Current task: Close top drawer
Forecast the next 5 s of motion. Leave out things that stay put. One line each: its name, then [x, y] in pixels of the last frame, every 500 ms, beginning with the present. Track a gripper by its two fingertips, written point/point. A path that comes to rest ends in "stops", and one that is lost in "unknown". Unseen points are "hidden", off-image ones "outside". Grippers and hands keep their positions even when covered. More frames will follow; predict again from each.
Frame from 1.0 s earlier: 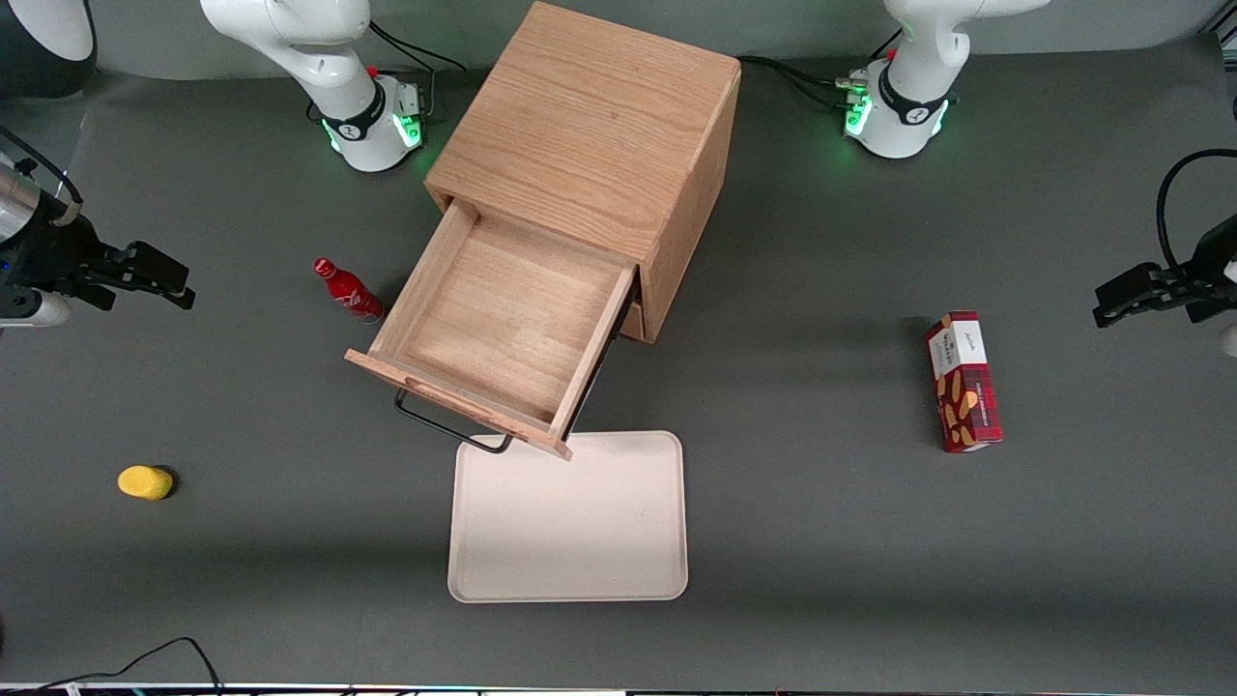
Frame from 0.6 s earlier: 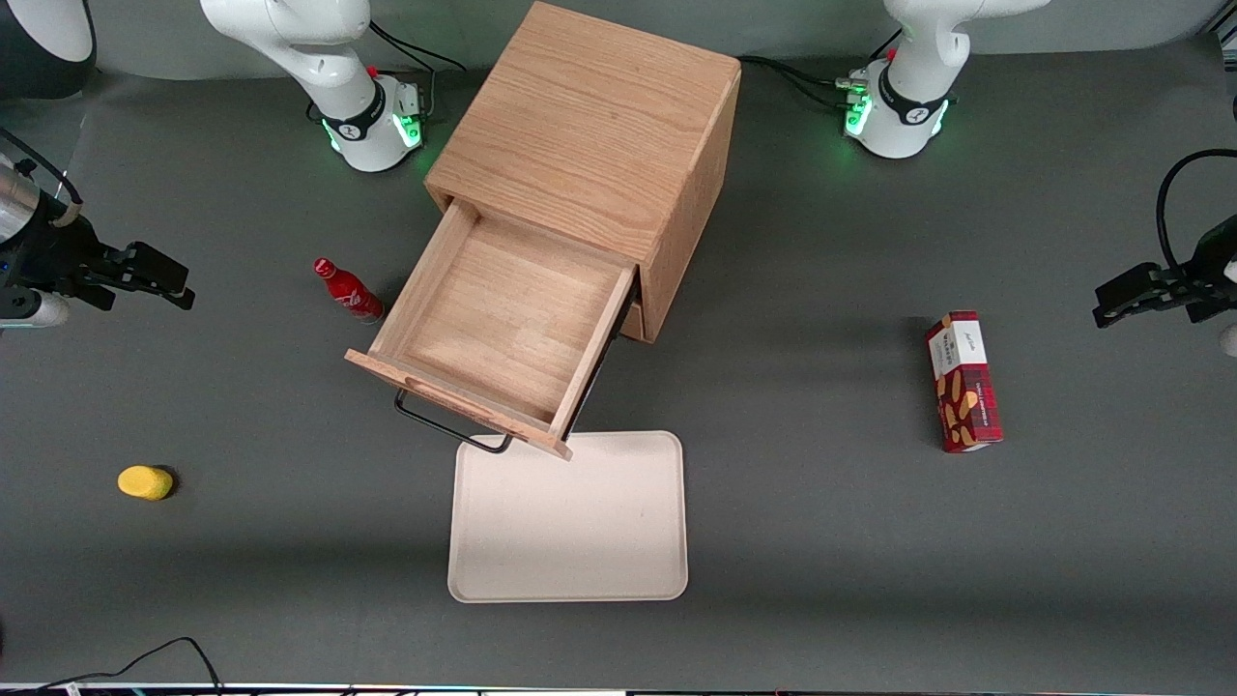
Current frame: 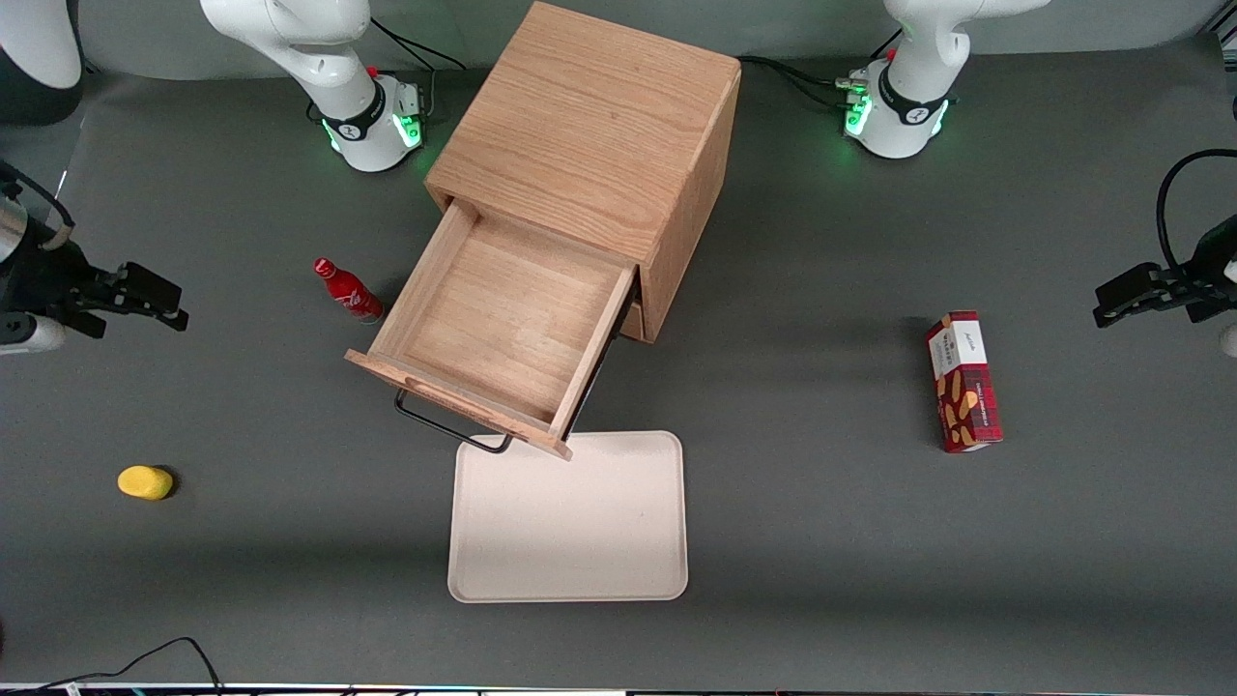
wooden top drawer: [504, 323] [504, 323] [504, 323] [504, 323] [504, 323] [504, 323] [504, 322] [504, 322] [507, 317] [516, 302] [524, 286]
gripper: [106, 333]/[182, 326] [132, 409]/[206, 382] [258, 448]/[314, 400] [341, 466]/[381, 411] [380, 470]/[412, 415] [397, 469]/[427, 414] [409, 469]/[438, 415] [416, 473]/[445, 420] [424, 472]/[453, 418] [433, 455]/[462, 401] [440, 434]/[468, 380]

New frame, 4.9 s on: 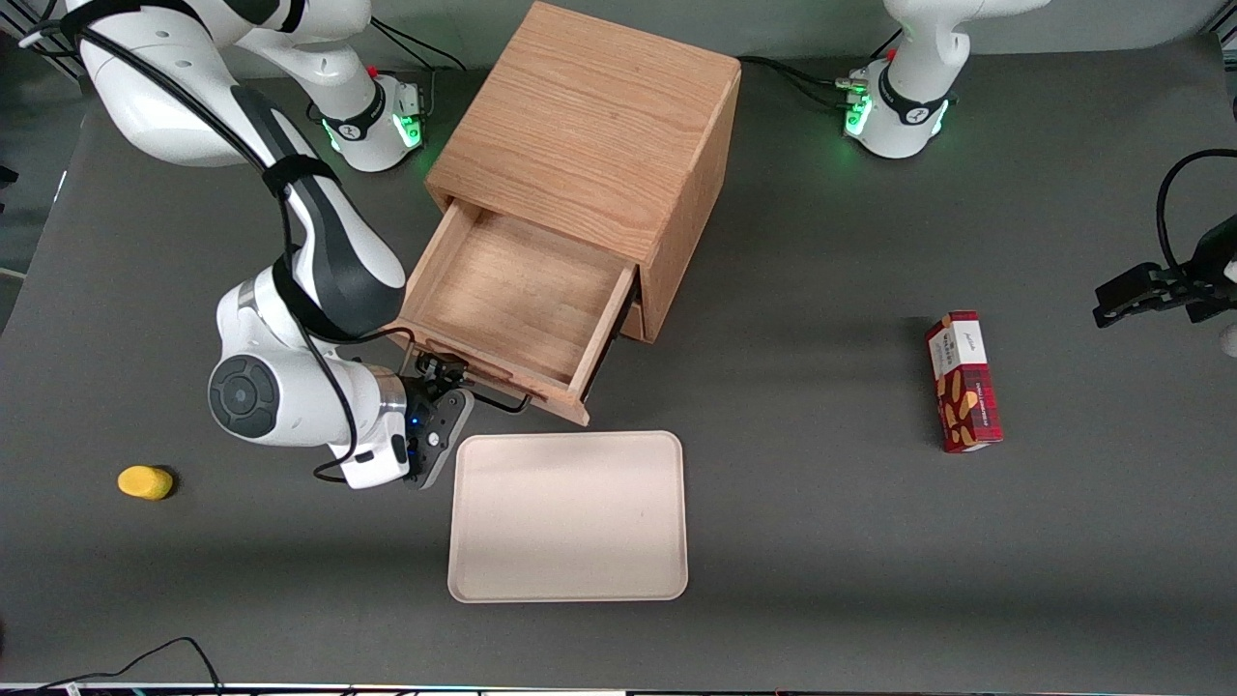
wooden top drawer: [522, 290] [535, 266] [548, 239] [561, 216] [571, 199] [576, 187] stops
gripper: [439, 438]/[467, 383] [457, 411]/[483, 356] [479, 384]/[505, 329] [499, 354]/[525, 299] [507, 339]/[531, 286] [516, 325]/[540, 271] [518, 323]/[541, 269] [518, 323]/[542, 268] [514, 314]/[538, 259] [478, 321]/[509, 263] [303, 334]/[359, 285]

